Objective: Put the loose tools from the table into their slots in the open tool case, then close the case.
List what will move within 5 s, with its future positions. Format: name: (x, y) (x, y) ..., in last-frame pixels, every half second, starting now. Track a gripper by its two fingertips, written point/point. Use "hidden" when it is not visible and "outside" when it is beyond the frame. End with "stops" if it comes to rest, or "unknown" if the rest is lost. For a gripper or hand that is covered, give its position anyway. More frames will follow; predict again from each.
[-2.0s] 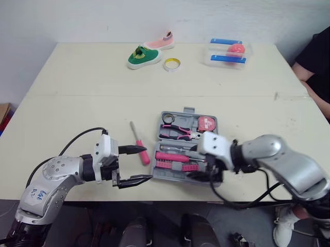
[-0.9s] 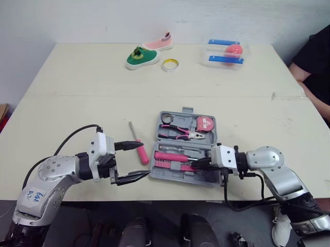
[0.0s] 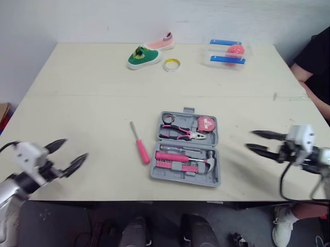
pink-handled screwdriver: (140, 145) (137, 145) (140, 144) (143, 143) (143, 141) (136, 135) (140, 135) (175, 158) (187, 170) (190, 173) (190, 174)
gray plastic tool case: (187, 149) (184, 148) (187, 148) (189, 148) (190, 148) (190, 148) (190, 148) (191, 149) stops
left gripper: (67, 139)/(88, 153) (20, 154)/(49, 159) (86, 144)/(107, 149) (129, 140)/(146, 144) (135, 143)/(148, 147) (130, 142)/(136, 145) (133, 138)/(137, 144) (163, 156)/(163, 163) (175, 165)/(175, 174) (179, 164)/(180, 179) (185, 161)/(185, 171)
right gripper: (251, 132)/(245, 145) (303, 126)/(283, 143) (258, 122)/(246, 145) (227, 120)/(221, 147) (222, 120)/(217, 147) (221, 119)/(216, 147) (228, 122)/(224, 150) (240, 129)/(235, 157) (239, 138)/(236, 167) (241, 142)/(237, 170) (242, 145)/(238, 173)

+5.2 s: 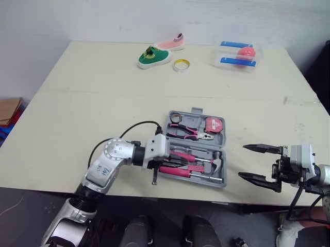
pink-handled screwdriver: (189, 174) (189, 174) (187, 176) (185, 176) (185, 175) (180, 175) (168, 180) (165, 178) stops
gray plastic tool case: (193, 149) (193, 149) (191, 151) (189, 150) (189, 149) (183, 148) (170, 152) (167, 151) stops
left gripper: (188, 160)/(187, 165) (191, 172)/(190, 177) (189, 172)/(188, 175) (164, 149)/(163, 151) (154, 135)/(154, 136) (156, 138)/(155, 140) (143, 147)/(143, 149) (141, 143)/(141, 146) (91, 143)/(107, 153) (111, 124)/(126, 133) (135, 130)/(137, 132)
right gripper: (242, 146)/(238, 173) (245, 148)/(240, 174) (247, 145)/(238, 169) (239, 147)/(235, 158) (225, 149)/(225, 151) (211, 147)/(211, 149) (196, 147)/(196, 150) (195, 147)/(195, 149) (234, 137)/(226, 152) (221, 130)/(211, 140) (192, 137)/(192, 139)

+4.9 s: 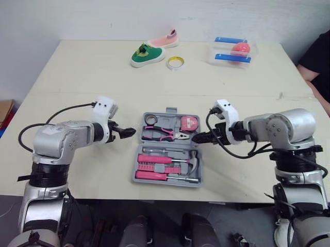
pink-handled screwdriver: (166, 177) (166, 176) (165, 176) (164, 175) (165, 174) (165, 169) (170, 174) hidden hidden hidden hidden
gray plastic tool case: (169, 150) (170, 149) (168, 149) (166, 148) (168, 146) (170, 140) (173, 153) (175, 161) (177, 163) (176, 159) (173, 147)
left gripper: (134, 129)/(136, 131) (139, 131)/(141, 133) (142, 130)/(143, 132) (146, 128)/(146, 131) (146, 127)/(146, 129) (143, 119)/(145, 122) (137, 131)/(141, 139) (98, 136)/(112, 153) (119, 130)/(122, 135) (146, 137)/(147, 139) (142, 144)/(142, 147)
right gripper: (192, 137)/(192, 140) (191, 135)/(191, 137) (191, 134)/(191, 137) (192, 134)/(192, 136) (193, 132)/(193, 135) (197, 125)/(196, 129) (208, 134)/(202, 140) (229, 141)/(221, 159) (217, 175)/(217, 177) (199, 179)/(199, 182) (194, 153)/(194, 155)

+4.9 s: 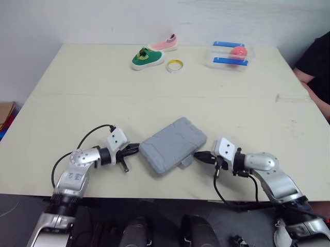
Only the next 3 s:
gray plastic tool case: (173, 147) (172, 146) (171, 146) (169, 145) (168, 145) stops
left gripper: (142, 145)/(142, 147) (144, 142)/(145, 145) (147, 140)/(147, 142) (150, 137)/(150, 140) (152, 135)/(153, 137) (155, 133)/(156, 135) (157, 131)/(157, 133)
right gripper: (194, 153)/(193, 155) (196, 154)/(195, 156) (198, 154)/(198, 156) (200, 154)/(200, 156) (202, 154)/(202, 157) (204, 155)/(204, 157) (205, 155)/(205, 157)

